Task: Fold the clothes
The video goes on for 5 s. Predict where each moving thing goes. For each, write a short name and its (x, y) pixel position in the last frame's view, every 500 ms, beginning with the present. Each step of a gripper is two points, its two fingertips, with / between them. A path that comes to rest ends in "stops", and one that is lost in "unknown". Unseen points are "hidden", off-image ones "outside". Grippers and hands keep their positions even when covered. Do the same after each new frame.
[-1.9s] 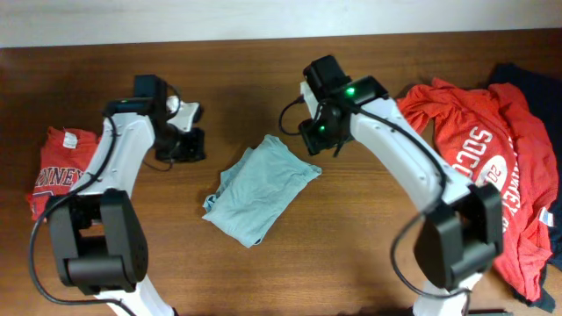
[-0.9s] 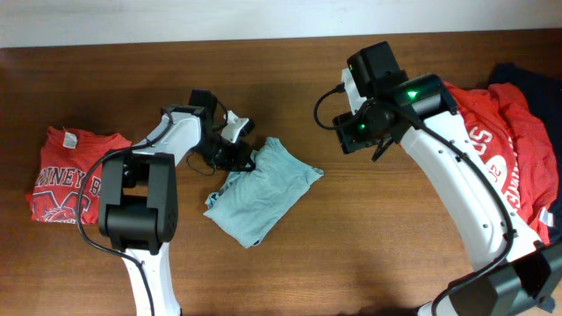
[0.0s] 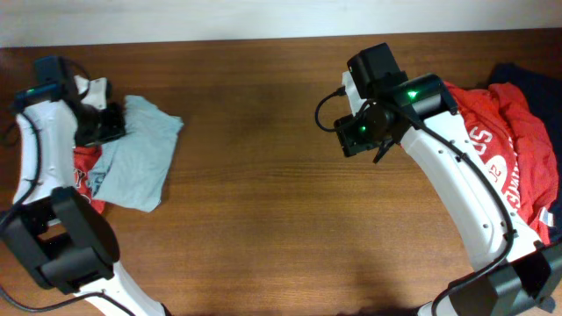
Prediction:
folded grey-blue shirt: (137, 155) (100, 161) (87, 161) (83, 164) (83, 165) (83, 166) (79, 172) stops
robot's left gripper: (120, 133)/(120, 132) (66, 142)/(67, 142) (49, 149)/(49, 149) (30, 166)/(40, 159) (62, 134)/(65, 132) (99, 176)/(101, 174) (83, 200)/(85, 193) (103, 167)/(107, 161) (146, 127)/(188, 129) (141, 150)/(186, 153) (140, 188)/(189, 191)
robot's right gripper: (344, 142)/(373, 132) (345, 143)/(373, 134) (345, 143)/(373, 134) (345, 144)/(374, 135) (345, 145)/(374, 135) (347, 148)/(375, 138) (347, 149)/(375, 139) (355, 144)/(385, 136) (377, 125)/(423, 122) (398, 130)/(448, 129) (409, 198)/(461, 197)

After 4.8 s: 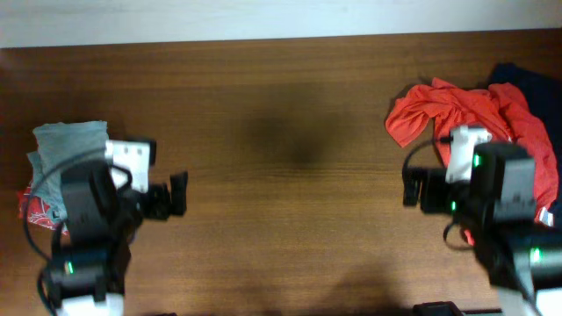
robot's left gripper: (137, 172)/(186, 176) (144, 200)/(191, 203) (144, 200)/(191, 203) (144, 201)/(192, 203) (144, 201)/(192, 203) (144, 201)/(192, 203) (144, 201)/(192, 203) (145, 209)/(194, 213) (140, 197)/(190, 199) stops
robot's right gripper: (405, 175)/(456, 174) (410, 205)/(462, 205) (416, 212)/(470, 212) (408, 202)/(459, 199) (389, 193)/(434, 189) stops

